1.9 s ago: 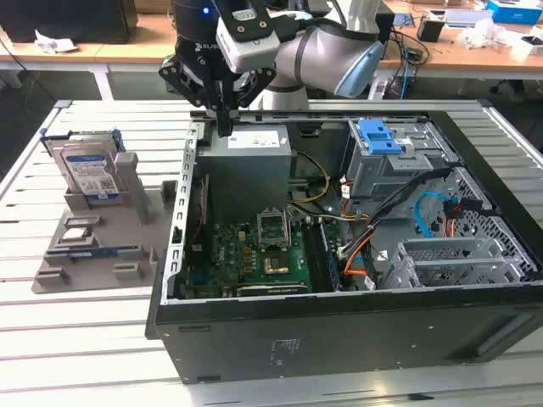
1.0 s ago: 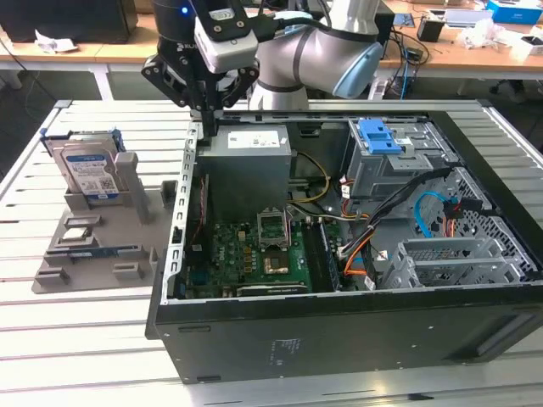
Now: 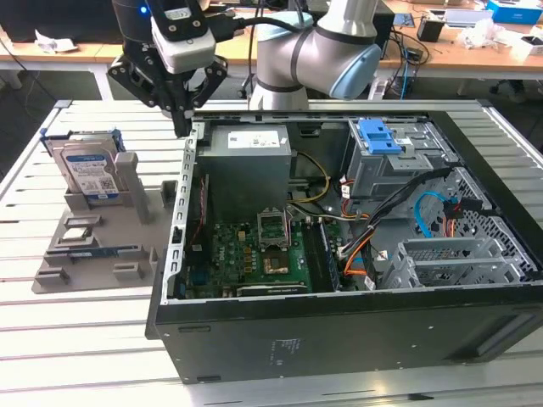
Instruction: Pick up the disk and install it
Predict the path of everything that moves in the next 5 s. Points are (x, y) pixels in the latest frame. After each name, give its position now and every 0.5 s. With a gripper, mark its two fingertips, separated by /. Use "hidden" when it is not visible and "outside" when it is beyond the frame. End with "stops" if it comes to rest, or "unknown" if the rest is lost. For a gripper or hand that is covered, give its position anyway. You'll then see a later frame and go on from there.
gripper: (190, 133)/(190, 133) (178, 134)/(177, 134) (165, 134)/(165, 134) (155, 134)/(155, 134) (146, 134)/(146, 134) (137, 134)/(137, 134) (129, 134)/(128, 134) (120, 134)/(119, 134) (110, 135)/(109, 135) (95, 135)/(95, 135) (84, 135)/(83, 135)

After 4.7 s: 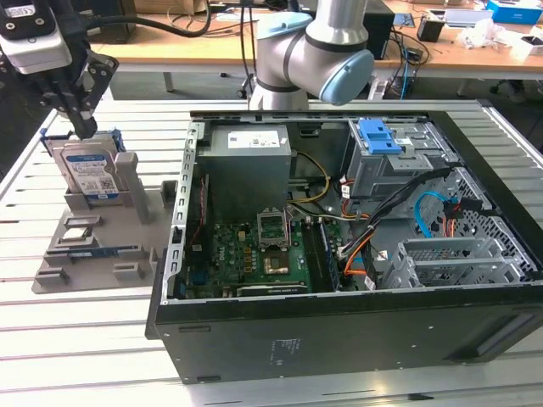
gripper: (91, 135)/(91, 135) (80, 135)/(80, 135) (70, 135)/(69, 135) (58, 135)/(58, 135) (49, 136)/(49, 136) (37, 136)/(37, 136) (27, 136)/(27, 136) (15, 136)/(14, 136) (6, 136)/(5, 136) (3, 134)/(3, 134) (9, 127)/(8, 127)

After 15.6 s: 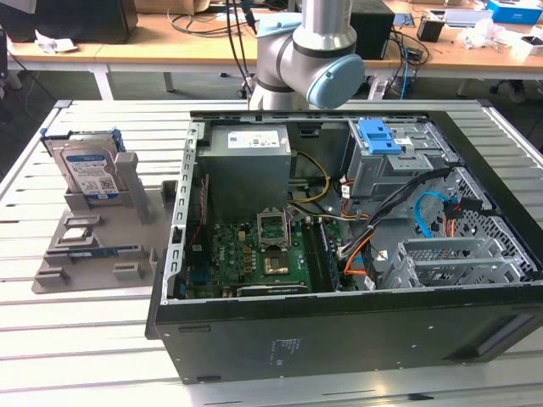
gripper: (5, 122)/(5, 122) (5, 122)/(5, 122) (5, 122)/(5, 122) (5, 122)/(4, 123) (4, 122)/(4, 123) (4, 122)/(4, 123) (5, 121)/(3, 124) (8, 113)/outside (9, 108)/outside (11, 108)/outside (13, 108)/outside

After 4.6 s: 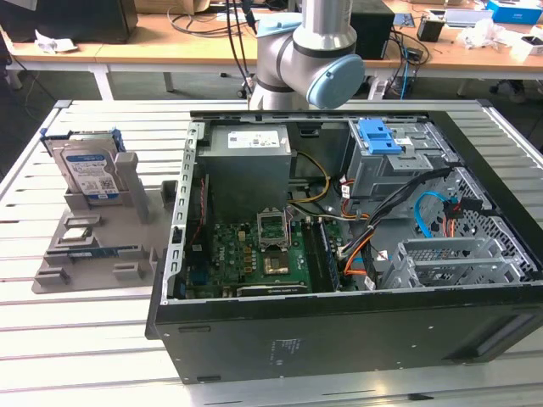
gripper: (12, 108)/outside (13, 108)/outside (14, 108)/outside (21, 106)/(1, 132) (32, 104)/(13, 129) (38, 102)/(20, 126) (42, 101)/(24, 125) (45, 103)/(28, 127) (48, 106)/(31, 130) (50, 107)/(33, 132) (53, 109)/(36, 134)

